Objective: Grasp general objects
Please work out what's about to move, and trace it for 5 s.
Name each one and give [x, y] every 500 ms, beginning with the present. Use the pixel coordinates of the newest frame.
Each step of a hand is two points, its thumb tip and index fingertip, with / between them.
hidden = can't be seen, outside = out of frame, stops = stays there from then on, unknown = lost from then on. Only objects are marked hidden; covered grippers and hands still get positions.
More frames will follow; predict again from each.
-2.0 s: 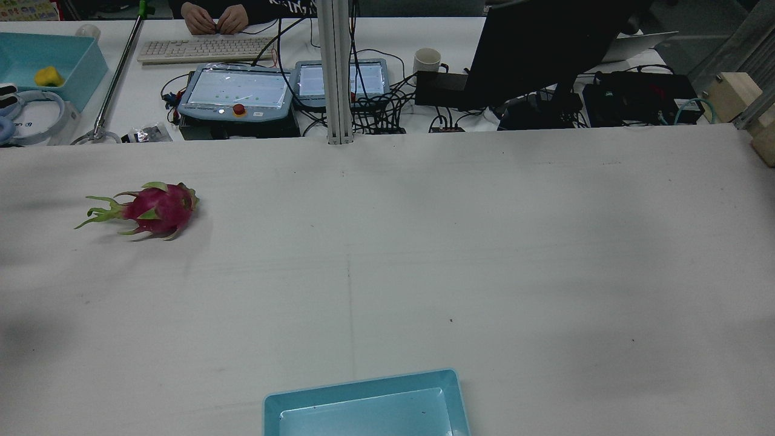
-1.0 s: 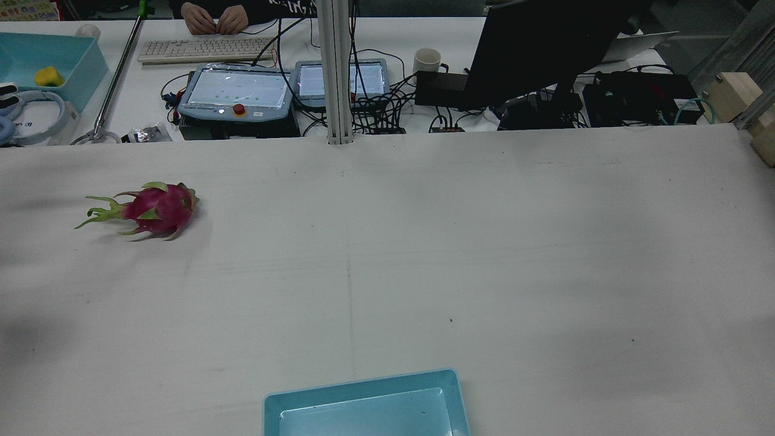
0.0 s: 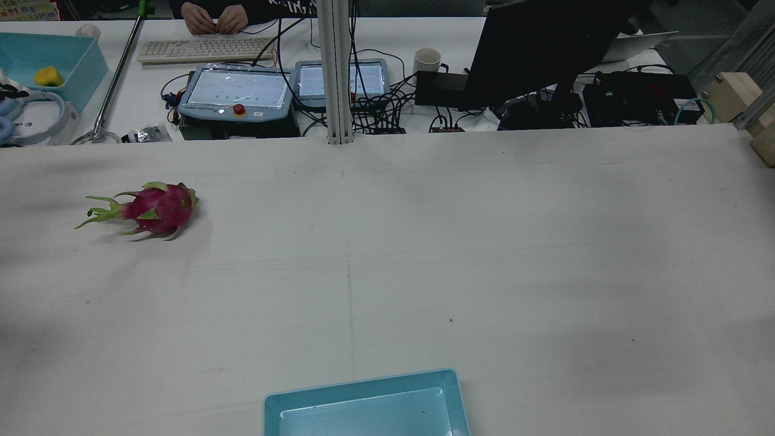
white five-fingered robot hand: outside [0, 151]/[35, 68] [31, 174]/[54, 68] [108, 208]/[129, 101] [153, 235]/[183, 135] [161, 231]/[194, 147] [154, 238]/[196, 158] [172, 247]/[213, 172] [173, 244]/[211, 171] [171, 239]/[206, 167] [168, 237]/[202, 166]

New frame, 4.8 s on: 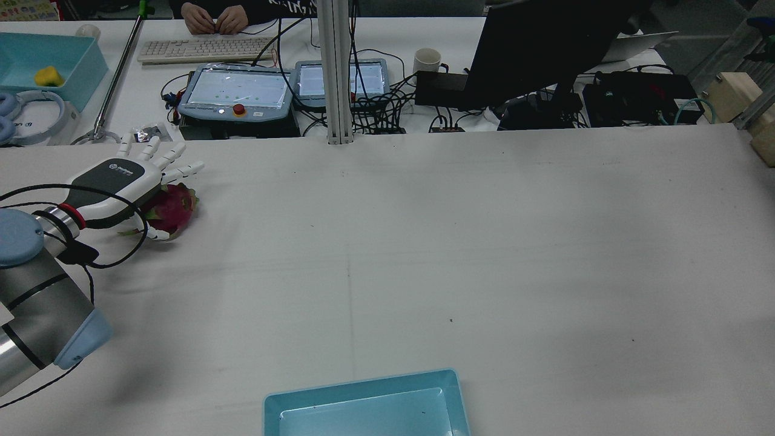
pink dragon fruit: [156, 210] [156, 210] [156, 210] [154, 211] [150, 212] [151, 210] [174, 197] [227, 193] [266, 215] [282, 300] [294, 370]
white five-fingered robot hand: [170, 236]/[203, 165] [167, 237]/[200, 167] [168, 236]/[193, 178] [167, 236]/[186, 183] [165, 236]/[179, 186] [167, 234]/[178, 187] [190, 223]/[206, 178] [235, 218]/[267, 182] [269, 236]/[312, 205] [283, 322]/[331, 287] [294, 392]/[346, 358]

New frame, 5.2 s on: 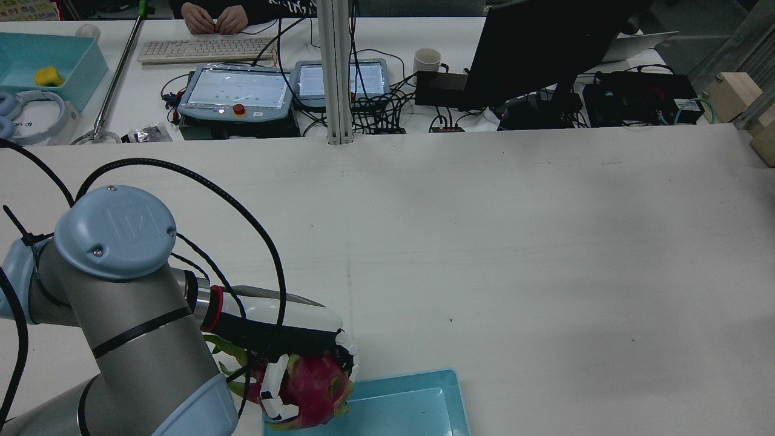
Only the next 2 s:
pink dragon fruit: [298, 388] [313, 420] [333, 411] [355, 416] [369, 430]
white five-fingered robot hand: [298, 411]/[351, 378] [288, 435]/[366, 420] [302, 435]/[396, 403] [311, 435]/[417, 379] [311, 435]/[423, 360]

